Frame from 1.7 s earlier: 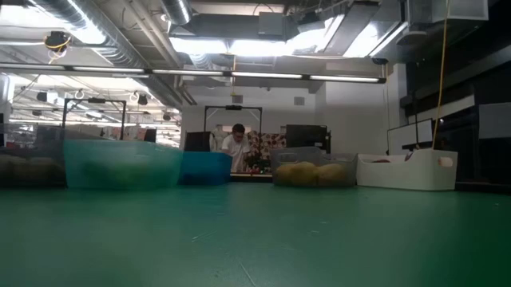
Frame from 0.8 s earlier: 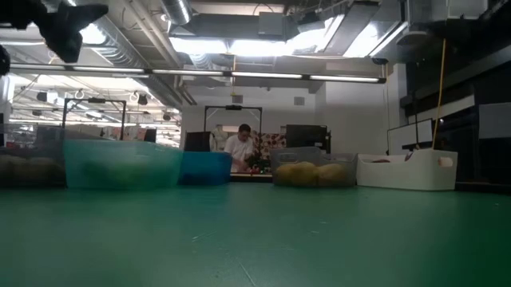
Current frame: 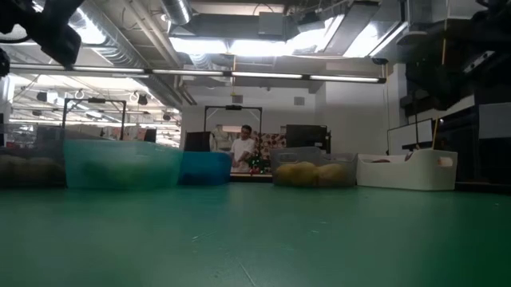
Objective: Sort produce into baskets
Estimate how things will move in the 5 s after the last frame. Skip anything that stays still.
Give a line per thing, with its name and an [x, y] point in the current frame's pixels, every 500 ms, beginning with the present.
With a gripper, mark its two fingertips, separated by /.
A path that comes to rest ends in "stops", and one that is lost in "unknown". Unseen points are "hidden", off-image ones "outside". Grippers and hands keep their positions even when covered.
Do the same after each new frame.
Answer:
robot's left gripper: outside outside [149, 12]/outside [141, 2]/outside [139, 48]/[137, 27] outside [121, 28]/[106, 1] [120, 30]/[103, 3] [119, 58]/[103, 36] stops
robot's right gripper: [449, 39]/[411, 78] [449, 45]/[410, 80] [455, 47]/[412, 80] [456, 27]/[413, 68] [447, 44]/[410, 77] [455, 0]/[415, 41] [440, 58]/[409, 87] [433, 67]/[405, 86] [439, 63]/[407, 84] stops

